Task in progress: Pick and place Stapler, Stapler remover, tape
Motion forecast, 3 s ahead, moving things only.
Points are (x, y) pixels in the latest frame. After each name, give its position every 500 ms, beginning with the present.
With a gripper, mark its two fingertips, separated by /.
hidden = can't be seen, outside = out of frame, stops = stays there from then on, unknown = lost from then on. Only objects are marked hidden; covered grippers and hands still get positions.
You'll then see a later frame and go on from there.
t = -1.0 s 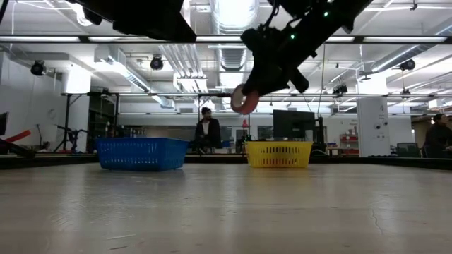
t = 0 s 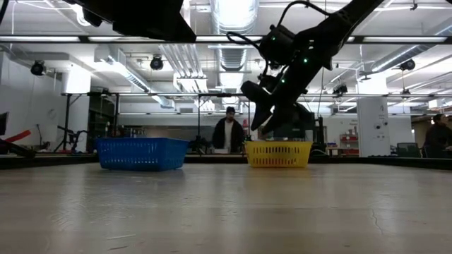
robot's left gripper: (173, 25)/(194, 23) (195, 44)/(207, 42) (210, 48)/(210, 48) (136, 44)/(136, 43) (110, 13)/(109, 11) (108, 15)/(108, 14) (109, 20)/(108, 18)
robot's right gripper: (253, 131)/(262, 134) (243, 114)/(251, 119) (276, 85)/(276, 85) (334, 50)/(334, 51) (365, 35)/(365, 35) (373, 46)/(373, 46) (372, 54)/(372, 54)

